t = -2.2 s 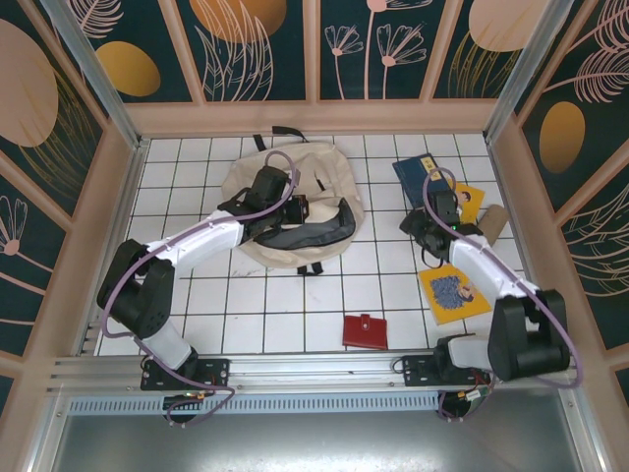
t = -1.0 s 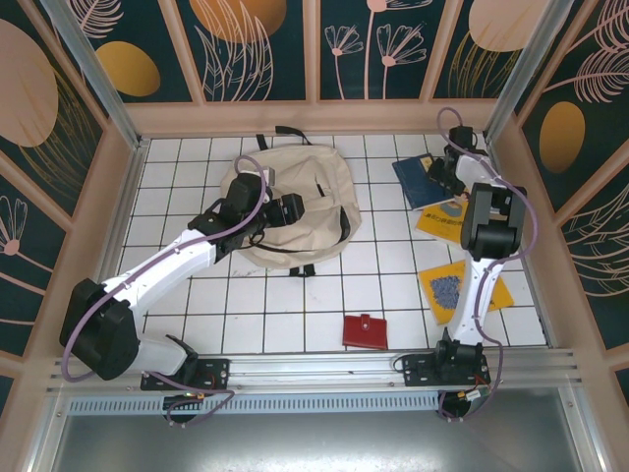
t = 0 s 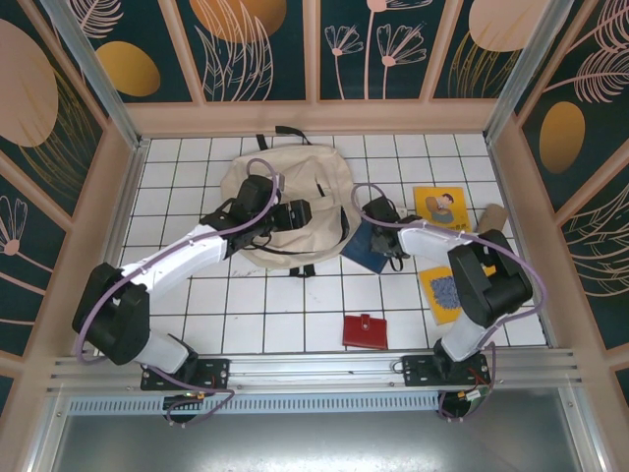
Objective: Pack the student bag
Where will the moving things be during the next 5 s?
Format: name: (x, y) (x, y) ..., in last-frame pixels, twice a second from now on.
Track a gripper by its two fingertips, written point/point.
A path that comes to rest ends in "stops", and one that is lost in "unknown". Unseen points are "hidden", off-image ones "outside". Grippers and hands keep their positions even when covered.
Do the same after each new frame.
dark blue book: (372, 243) (372, 247) (378, 251) (381, 254) (381, 254) (381, 254) (381, 254) (383, 253) (392, 249) (391, 249) (381, 248)
robot's left gripper: (284, 214)/(307, 210) (289, 215)/(312, 210) (291, 217)/(314, 213) (331, 230)/(352, 228) (354, 251)/(370, 250) (353, 261)/(366, 260) (355, 263)/(368, 261) (358, 262)/(369, 259) (380, 250)/(387, 245) (380, 251)/(388, 245) (368, 256)/(375, 251)
robot's right gripper: (381, 244)/(401, 247) (364, 248)/(369, 249) (364, 265)/(371, 267) (394, 248)/(412, 257) (397, 257)/(409, 263) (396, 257)/(407, 262) (393, 257)/(404, 262) (394, 257)/(404, 262) (397, 257)/(407, 263) (397, 257)/(406, 263) (386, 257)/(394, 263)

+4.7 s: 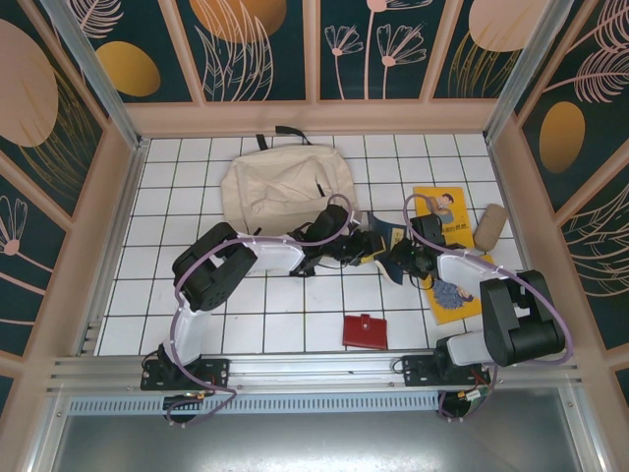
dark blue book: (388, 249) (375, 247) (349, 218) (323, 190) (319, 181) (314, 173) (338, 178) (393, 197) (395, 205) (394, 212) (379, 219)
robot's left gripper: (377, 253)/(385, 248) (368, 256)/(371, 254) (354, 231)/(356, 230) (323, 204)/(324, 202) (317, 187)/(318, 185) (316, 188)/(316, 186) (307, 203)/(320, 188) (293, 216)/(319, 217) (301, 237)/(317, 244) (306, 235)/(306, 235) (297, 199)/(297, 199)
robot's right gripper: (394, 256)/(402, 262) (386, 257)/(394, 263) (378, 234)/(395, 246) (347, 206)/(354, 220) (335, 189)/(335, 205) (327, 182)/(326, 187) (347, 188)/(347, 190) (396, 207)/(397, 209) (401, 218)/(402, 220) (397, 220)/(399, 222) (389, 228)/(391, 229)

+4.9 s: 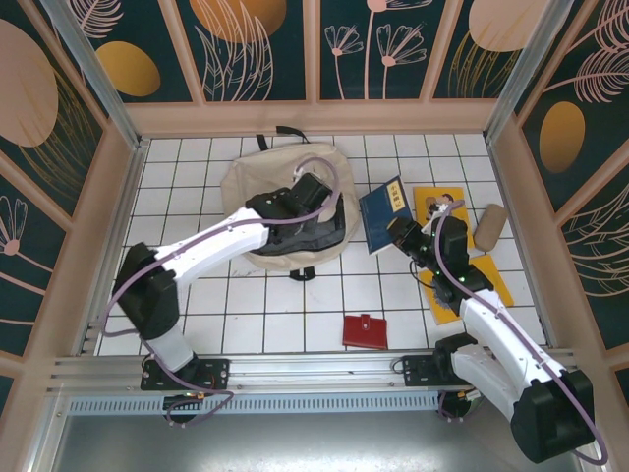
beige backpack: (291, 206) (289, 212) (293, 212) (295, 212) (297, 210) (297, 207) (297, 207) (296, 209) (293, 211) (289, 214) (285, 217)
dark blue book: (387, 214) (347, 237) (326, 255) (312, 223) (299, 201) (294, 198) (294, 198) (291, 198) hidden hidden hidden
yellow book with cartoon man: (443, 217) (443, 217) (443, 217) (443, 217) (443, 217) (443, 217) (443, 217) (443, 217) (433, 220) (416, 226) (399, 231)
robot's left gripper: (300, 209)/(300, 209) (296, 184)/(297, 184) (303, 173)/(303, 173) (306, 171)/(306, 171) (306, 170)/(306, 170) (302, 168)/(302, 168) (299, 166)/(299, 166) (283, 162)/(283, 162) (259, 162)/(279, 162) (247, 189)/(284, 187) (266, 207)/(300, 205)
robot's right gripper: (392, 223)/(393, 225) (359, 244)/(361, 245) (337, 257)/(339, 258) (310, 205)/(311, 207) (300, 191)/(301, 193) (294, 184)/(302, 199) (311, 195)/(323, 214) (346, 206)/(362, 221) (409, 193)/(428, 208) (421, 210)/(440, 222) (379, 218)/(398, 228)

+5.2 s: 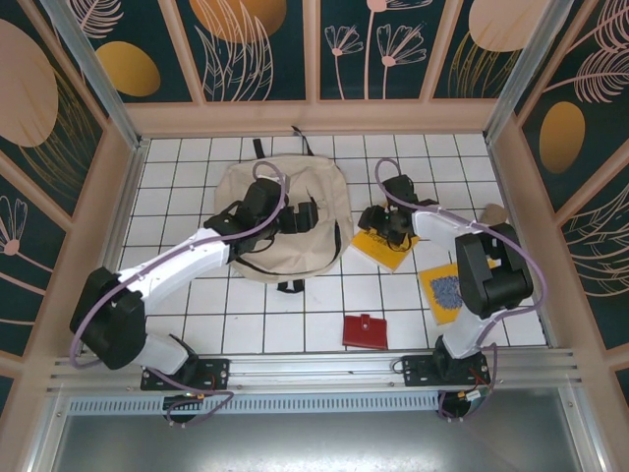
yellow book with cartoon man: (392, 233) (392, 232) (393, 231) (393, 230) (394, 229) (392, 229) (389, 229) (380, 230) (367, 231) (360, 230) (356, 230)
robot's left gripper: (281, 213)/(311, 211) (314, 213)/(341, 213) (338, 214)/(360, 215) (358, 223)/(376, 222) (361, 237)/(376, 236) (360, 239)/(377, 236) (362, 241)/(375, 236) (359, 232)/(371, 227) (341, 241)/(353, 234) (333, 234)/(349, 227) (329, 232)/(349, 226)
robot's right gripper: (365, 225)/(384, 234) (401, 235)/(418, 246) (405, 244)/(411, 248) (417, 239)/(425, 245) (410, 237)/(420, 244) (405, 237)/(414, 243) (404, 236)/(412, 243) (390, 238)/(397, 243) (381, 238)/(388, 243) (374, 238)/(380, 243) (372, 238)/(378, 243)

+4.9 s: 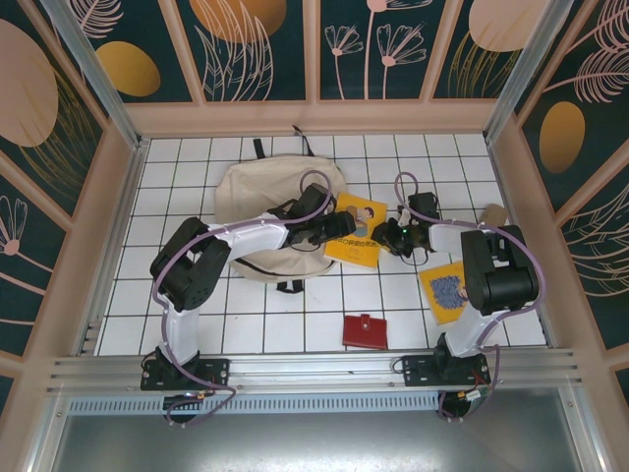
yellow book with cartoon man: (356, 230) (356, 230) (356, 230) (358, 229) (355, 227) (332, 214) (283, 188) (257, 180) (256, 175) (281, 173) (305, 171)
robot's left gripper: (331, 233)/(350, 226) (323, 230)/(341, 225) (327, 237)/(341, 233) (335, 232)/(346, 229) (342, 239)/(348, 236) (327, 223)/(330, 221) (276, 208)/(279, 206) (258, 197)/(259, 195) (255, 194)/(256, 191) (254, 193)/(254, 190) (252, 207)/(259, 193)
robot's right gripper: (372, 238)/(378, 244) (372, 239)/(378, 244) (372, 239)/(378, 243) (372, 238)/(378, 243) (369, 239)/(376, 244) (362, 216)/(377, 228) (323, 198)/(335, 210) (284, 206)/(295, 221) (273, 183)/(277, 200) (273, 187)/(274, 194) (284, 196)/(285, 198)

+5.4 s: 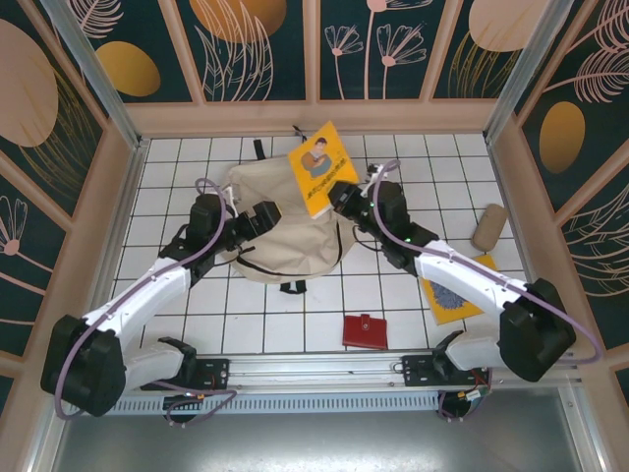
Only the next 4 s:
yellow book with cartoon man: (324, 169) (348, 184) (373, 199) (378, 203) (379, 204) (380, 205) (358, 226) (338, 230) (316, 214)
robot's left gripper: (256, 222)/(278, 210) (276, 232)/(300, 230) (288, 251)/(311, 258) (295, 257)/(307, 262) (301, 252)/(301, 252) (298, 206)/(298, 206) (314, 171)/(315, 171) (318, 170)/(318, 170) (312, 171)/(312, 171)
robot's right gripper: (332, 186)/(335, 188) (371, 207)/(374, 209) (381, 212)/(384, 215) (379, 216)/(382, 219) (378, 219)/(381, 222) (387, 220)/(390, 222) (369, 235)/(371, 237) (351, 246)/(353, 248) (327, 226)/(329, 228)

